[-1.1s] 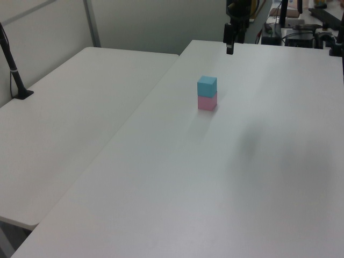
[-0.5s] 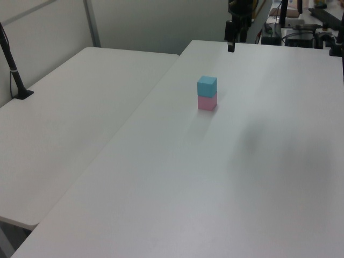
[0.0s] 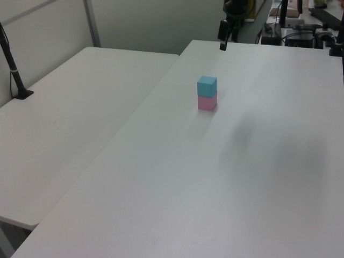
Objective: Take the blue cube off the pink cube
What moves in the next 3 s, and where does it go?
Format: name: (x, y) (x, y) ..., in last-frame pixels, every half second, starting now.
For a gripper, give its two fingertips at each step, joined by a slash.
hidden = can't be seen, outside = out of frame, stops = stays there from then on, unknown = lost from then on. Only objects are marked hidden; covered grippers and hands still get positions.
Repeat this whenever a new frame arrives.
blue cube: (207, 87) (207, 87) (207, 87) (207, 86) (216, 73) (229, 75) (228, 80)
gripper: (233, 42)/(223, 51) (217, 72)/(208, 83) (216, 77)/(208, 88) (210, 83)/(204, 91) (220, 69)/(214, 75) (232, 73)/(227, 79) (230, 66)/(222, 76)

